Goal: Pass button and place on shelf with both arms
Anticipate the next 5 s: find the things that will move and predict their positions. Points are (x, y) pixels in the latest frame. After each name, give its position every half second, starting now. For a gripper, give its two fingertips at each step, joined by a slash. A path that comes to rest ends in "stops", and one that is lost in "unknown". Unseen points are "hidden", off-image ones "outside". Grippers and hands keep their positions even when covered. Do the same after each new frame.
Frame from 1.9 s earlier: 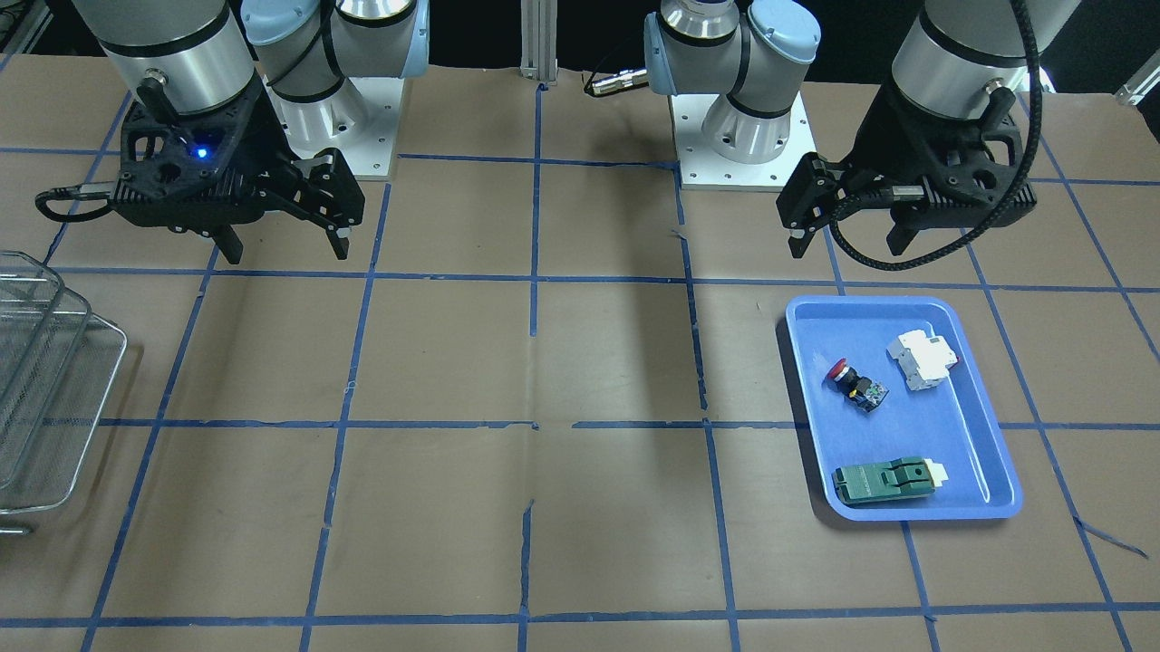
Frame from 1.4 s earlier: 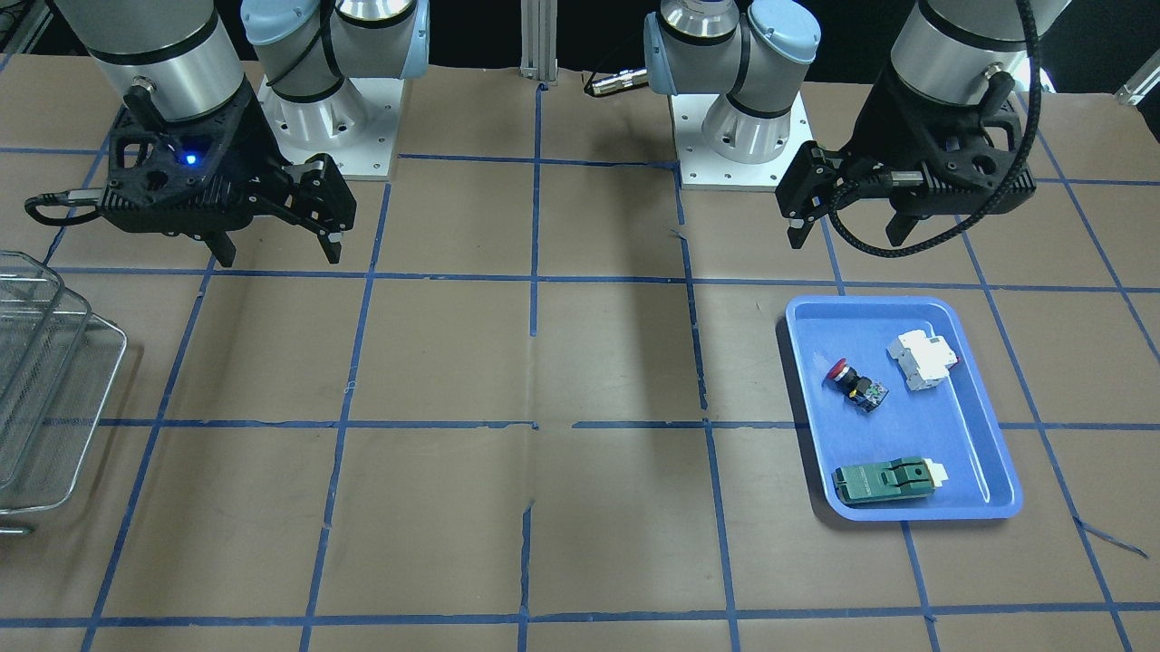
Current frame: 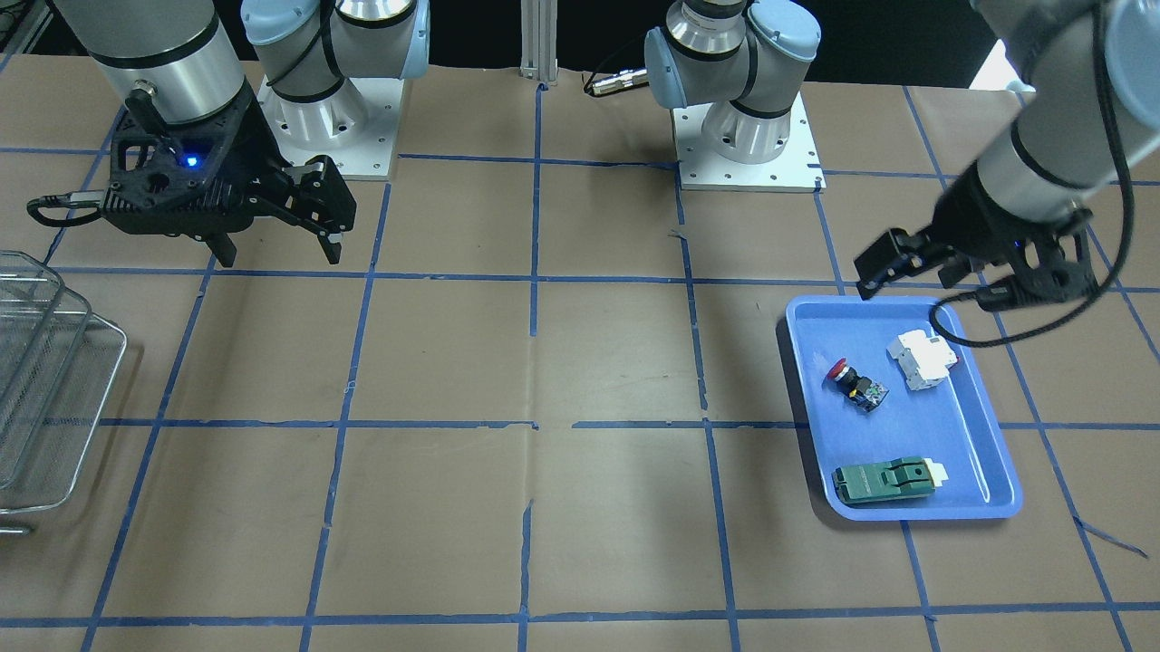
red-capped push button: (857, 384) (857, 384) (857, 384) (857, 384) (856, 383) (854, 382) (795, 341) (715, 285) (645, 236) (605, 209) (565, 182)
robot's left gripper: (935, 271)/(859, 282) (917, 350)/(859, 358) (886, 364)/(837, 377) (864, 360)/(822, 379) (868, 372)/(828, 389) (854, 376)/(835, 383) (849, 350)/(831, 354) (714, 270)/(700, 262) (600, 206)/(596, 184) (551, 181)/(554, 154) (541, 176)/(544, 149)
robot's right gripper: (332, 257)/(236, 259) (333, 255)/(237, 258) (337, 253)/(241, 256) (336, 253)/(240, 256) (335, 255)/(239, 258) (328, 251)/(231, 252) (319, 241)/(221, 241) (311, 214)/(210, 214) (298, 175)/(191, 174) (296, 166)/(189, 165) (296, 167)/(189, 165)

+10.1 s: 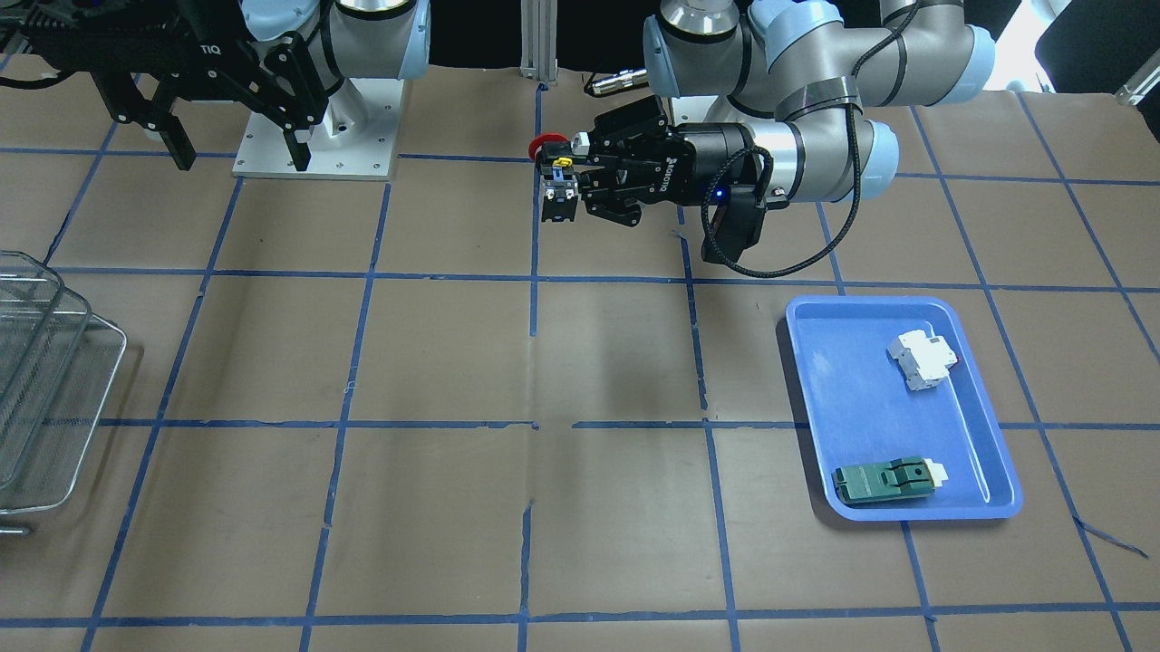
robot's right gripper: (301, 166)/(195, 165) (301, 165)/(196, 163) (300, 166)/(196, 162) (306, 185)/(211, 192) (297, 201)/(246, 232) (373, 142)/(351, 214) (491, 110)/(469, 188) (547, 109)/(525, 187) (555, 128)/(534, 208) (580, 133)/(557, 208) (593, 146)/(578, 185)

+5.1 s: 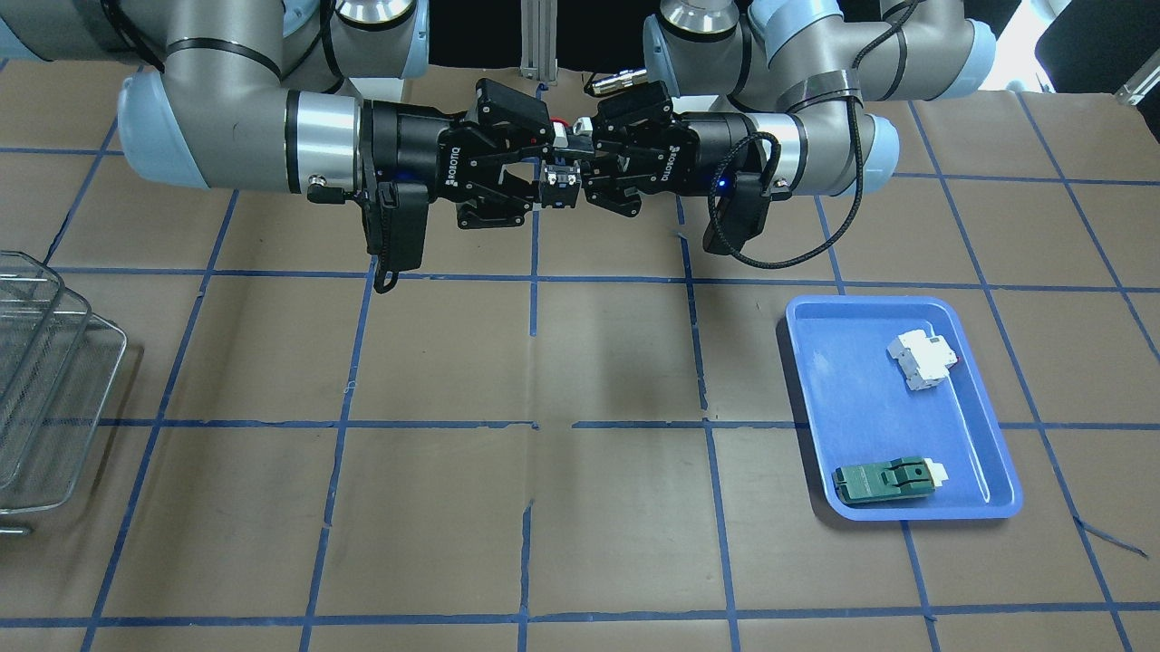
red-capped push button: (558, 167) (546, 177) (534, 187) (508, 198) (476, 206) (312, 221) hidden hidden hidden hidden hidden
robot's left gripper: (541, 167)/(545, 140) (541, 167)/(545, 140) (543, 174)/(548, 134) (557, 190)/(568, 117) (678, 291)/(658, 246) (828, 321)/(770, 315) (890, 219)/(805, 225) (893, 208)/(808, 216) (897, 204)/(811, 211) (900, 200)/(813, 207) (906, 198)/(819, 205)
robot's right gripper: (593, 145)/(579, 184) (591, 155)/(576, 193) (570, 178)/(554, 214) (549, 193)/(532, 228) (482, 208)/(455, 239) (244, 232)/(206, 252) outside outside outside outside (18, 179)/outside

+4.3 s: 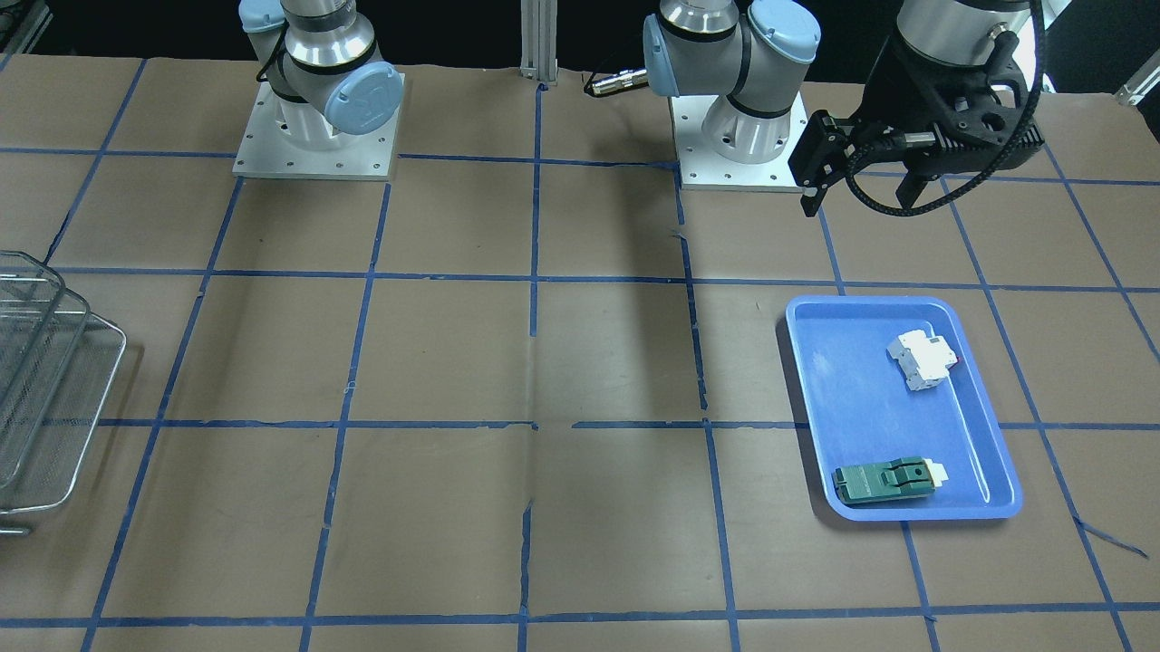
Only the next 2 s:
robot's left gripper: (900, 201)/(813, 208) (902, 199)/(815, 206) (926, 200)/(840, 207) (912, 221)/(832, 223) (885, 219)/(800, 219)
robot's right gripper: outside outside (163, 169)/(61, 187) (305, 170)/(212, 172) (292, 183)/(196, 177)

